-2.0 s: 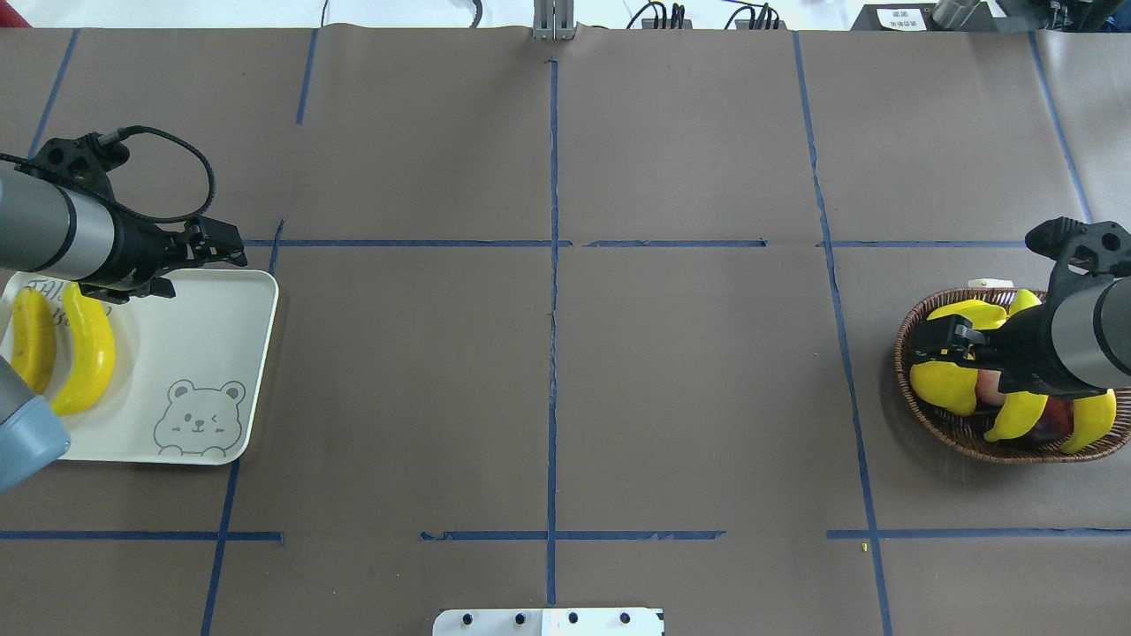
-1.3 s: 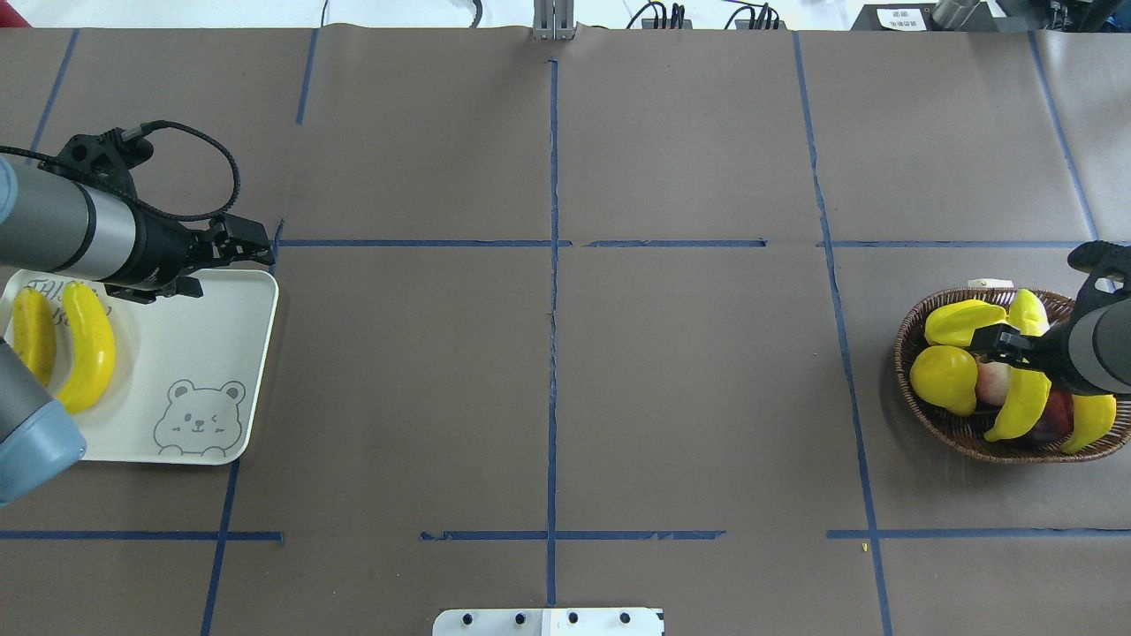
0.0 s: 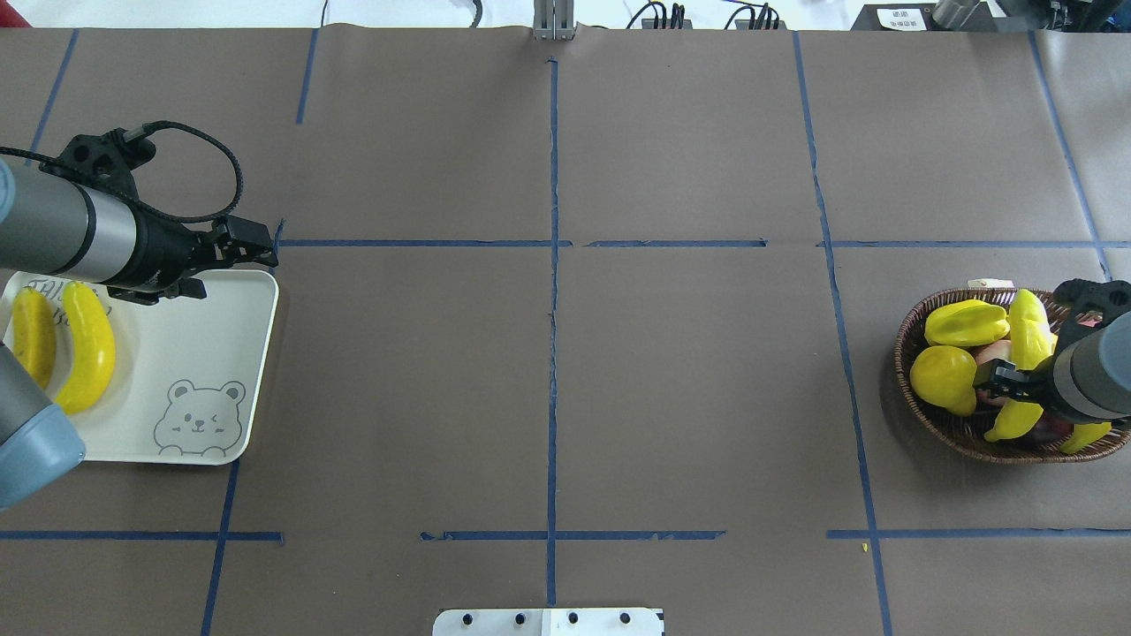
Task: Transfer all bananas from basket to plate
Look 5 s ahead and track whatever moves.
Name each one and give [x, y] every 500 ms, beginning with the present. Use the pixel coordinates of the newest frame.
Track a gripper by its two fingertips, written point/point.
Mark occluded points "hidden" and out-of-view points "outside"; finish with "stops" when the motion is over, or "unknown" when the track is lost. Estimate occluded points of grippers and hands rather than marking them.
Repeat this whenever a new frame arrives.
yellow banana: [1025, 366] [1041, 339] [1057, 311] [961, 276] [751, 269] [606, 331] [569, 355] [548, 364] [535, 365] stops
robot's left gripper: [207, 288]/[273, 259] [208, 287]/[274, 259] [208, 288]/[275, 259] [234, 287]/[300, 258] [322, 287]/[388, 259] [406, 289]/[472, 254] [469, 326]/[534, 286] [493, 339]/[559, 297] [496, 344]/[563, 303] [514, 341]/[557, 316] [521, 339]/[549, 324]
robot's right gripper: [993, 391]/[1074, 413] [1009, 397]/[1045, 407] [1038, 367]/[1075, 379] [966, 295]/[1001, 305] [717, 303]/[751, 308] [595, 375]/[632, 376] [558, 402]/[596, 401] [539, 408]/[577, 406] [522, 408]/[561, 406] [522, 410]/[561, 408] [505, 401]/[568, 401]

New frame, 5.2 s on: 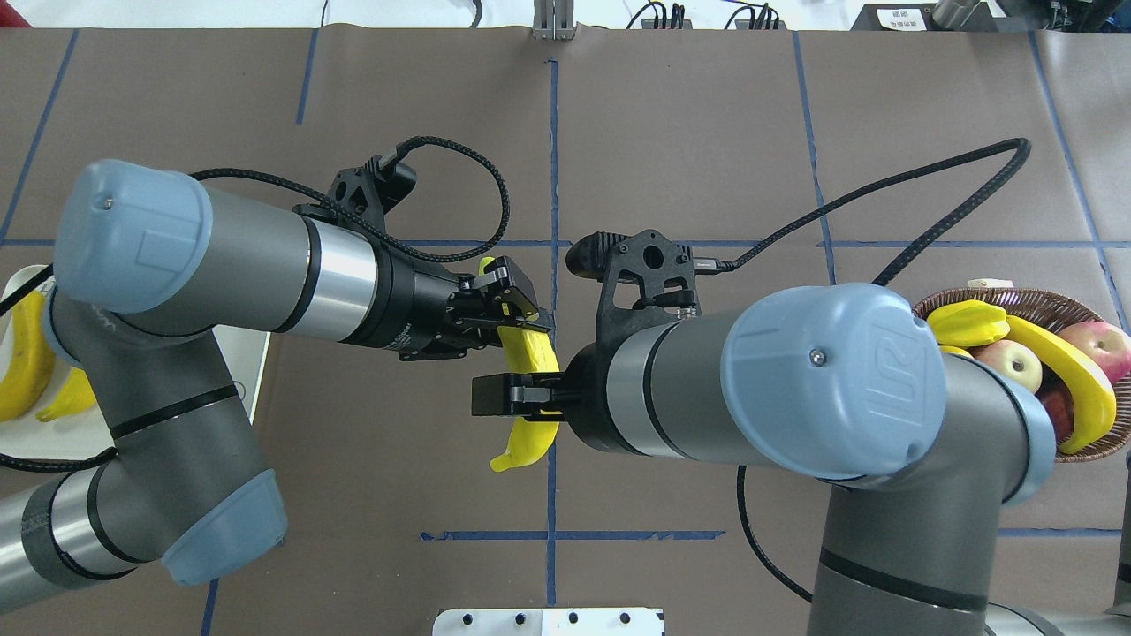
yellow banana: [528, 367] [454, 342] [349, 338] [234, 347] [150, 355] [129, 360] stops
robot's left gripper: [518, 337]/[546, 321] [459, 311]/[485, 296] [319, 305]/[347, 295] [191, 315]/[220, 308] [141, 324]/[171, 317] [117, 330]/[147, 323] [98, 321]/[171, 304] [153, 303]/[229, 284] [231, 293]/[306, 269] [265, 300]/[341, 274] [271, 299]/[346, 274]
robot's right gripper: [497, 399]/[581, 400] [515, 400]/[608, 401] [587, 392]/[674, 396] [648, 385]/[731, 389] [648, 384]/[731, 389] [647, 384]/[730, 389] [666, 374]/[749, 379] [776, 368]/[862, 366] [902, 356]/[986, 346] [1026, 341]/[1090, 332] [1092, 372]/outside

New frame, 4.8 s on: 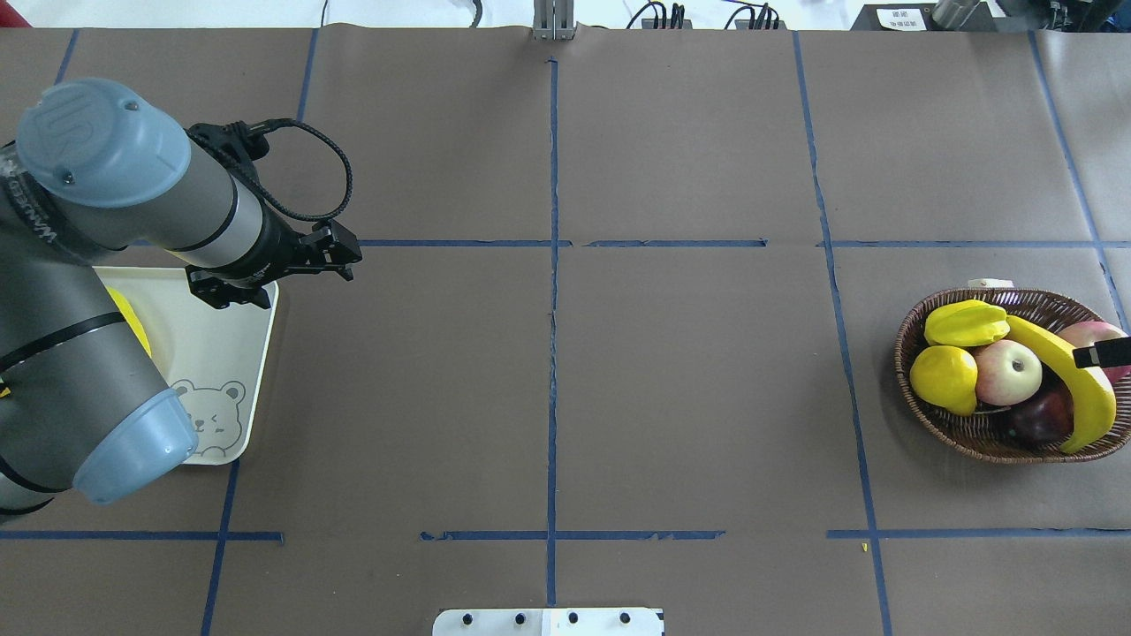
curved yellow banana: [1071, 376] [1071, 376] [1072, 371] [1074, 365] [1076, 358] [1099, 320] [1009, 244] [878, 213] [727, 231] [669, 257] [610, 284]
robot's left gripper: [270, 299]/[345, 274] [272, 299]/[347, 274] [272, 299]/[348, 273] [272, 299]/[347, 273] [271, 299]/[346, 273] [271, 299]/[346, 274] [275, 298]/[350, 273] [316, 287]/[390, 259] [384, 267]/[449, 225] [442, 252]/[496, 202] [479, 275]/[534, 227]
robot's right gripper: [1076, 358]/outside [1099, 385]/outside [1078, 401]/outside [1071, 405]/[1121, 400] [1080, 398]/[1104, 395] [1121, 360]/outside [1051, 273]/[1076, 271] [882, 231]/[907, 232] [710, 269]/[737, 273] [596, 327]/[625, 329] [552, 354]/[582, 355]

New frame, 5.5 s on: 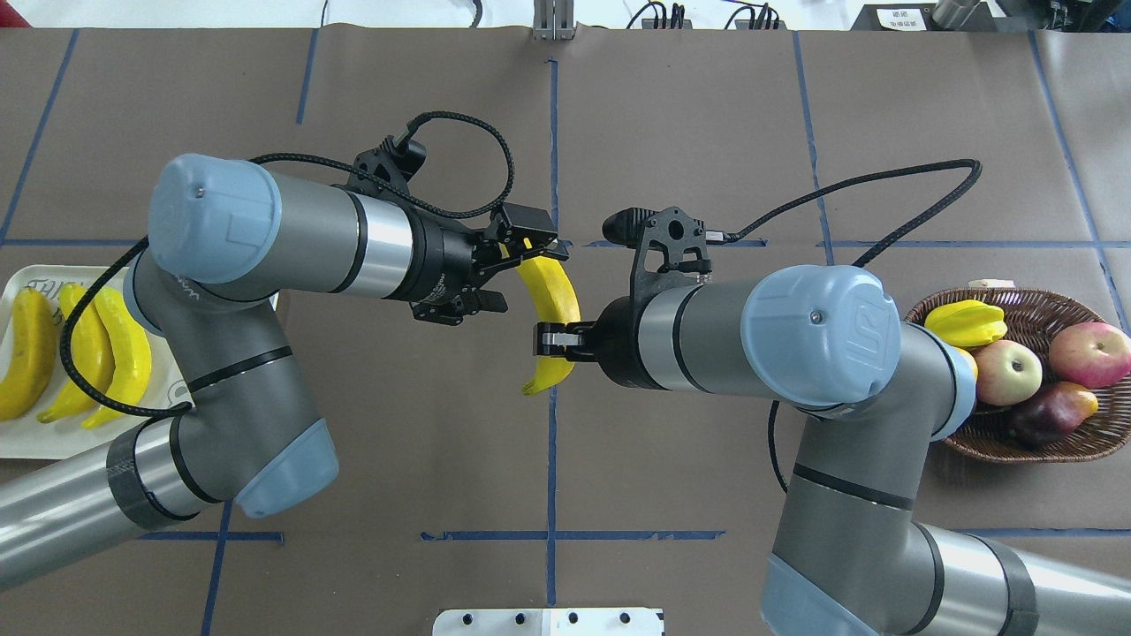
curved yellow banana: [551, 311] [548, 315] [544, 320] [530, 314] [481, 314] [384, 323] [264, 343] [208, 353] stops
robot's left gripper: [506, 300]/[562, 253] [517, 306]/[570, 263] [535, 297]/[557, 279] [534, 294]/[553, 279] [506, 290]/[525, 275] [385, 303]/[407, 294] [252, 326]/[275, 319] [205, 342]/[229, 336] [175, 328]/[219, 316] [93, 284]/[172, 273] outside/[44, 244]
robot's right gripper: [541, 343]/[571, 344] [538, 349]/[569, 350] [536, 353]/[567, 354] [523, 353]/[587, 355] [536, 352]/[614, 355] [569, 350]/[646, 353] [582, 346]/[659, 350] [597, 335]/[674, 341] [635, 321]/[713, 328] [777, 282]/[854, 275] [988, 229]/[1056, 211]

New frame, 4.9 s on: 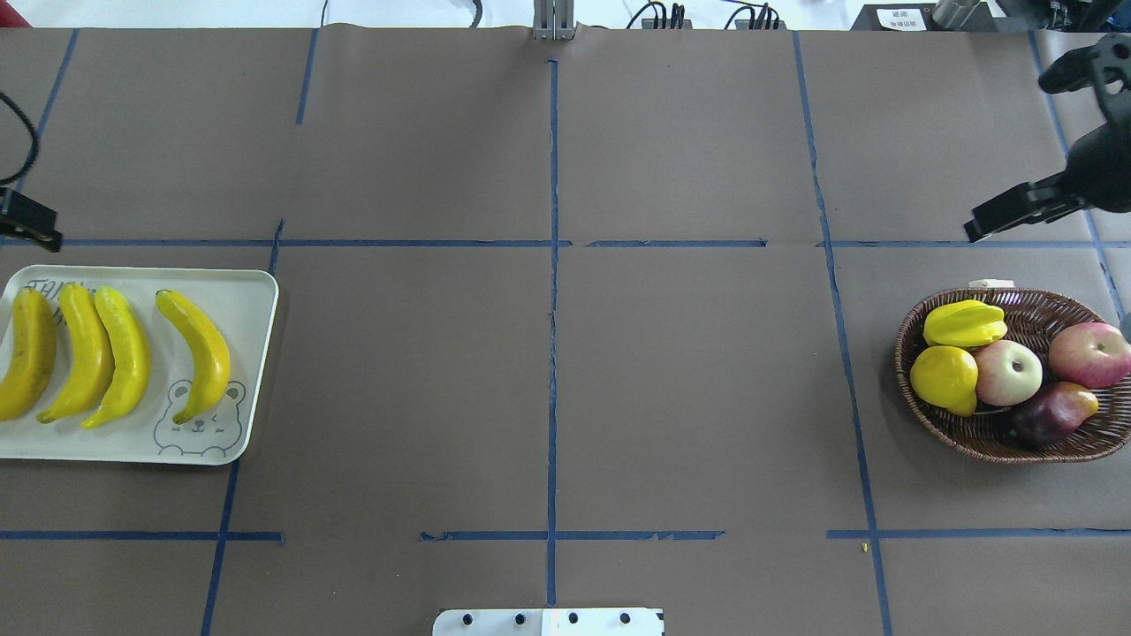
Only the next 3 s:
robot's left gripper: outside/[65, 245] outside outside outside stops
robot's right gripper: [966, 235]/[1036, 217] outside outside outside outside outside outside

